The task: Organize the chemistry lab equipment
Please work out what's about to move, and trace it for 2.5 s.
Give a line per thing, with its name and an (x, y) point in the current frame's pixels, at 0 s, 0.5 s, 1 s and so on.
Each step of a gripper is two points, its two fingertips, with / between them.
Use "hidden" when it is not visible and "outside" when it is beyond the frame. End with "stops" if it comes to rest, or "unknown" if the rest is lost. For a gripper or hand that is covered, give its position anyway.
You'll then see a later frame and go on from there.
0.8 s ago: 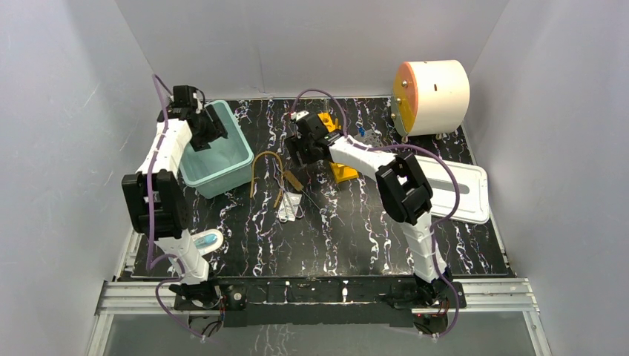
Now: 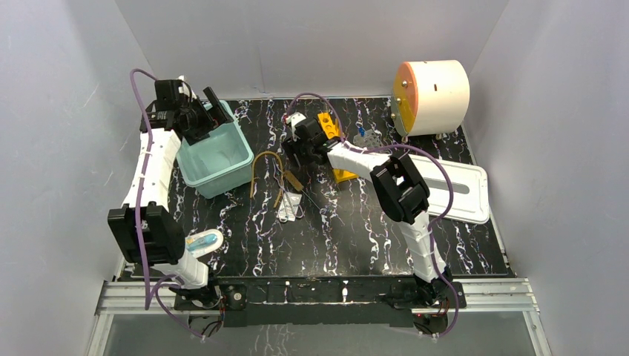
robot's left gripper: (210, 135)/(233, 119) (246, 131)/(271, 122) (278, 144)/(303, 147) (286, 151)/(308, 159) (295, 153)/(310, 160) (294, 150)/(307, 156)
robot's right gripper: (292, 162)/(308, 153) (299, 144)/(317, 135) (338, 145)/(359, 142) (344, 145)/(365, 143) stops

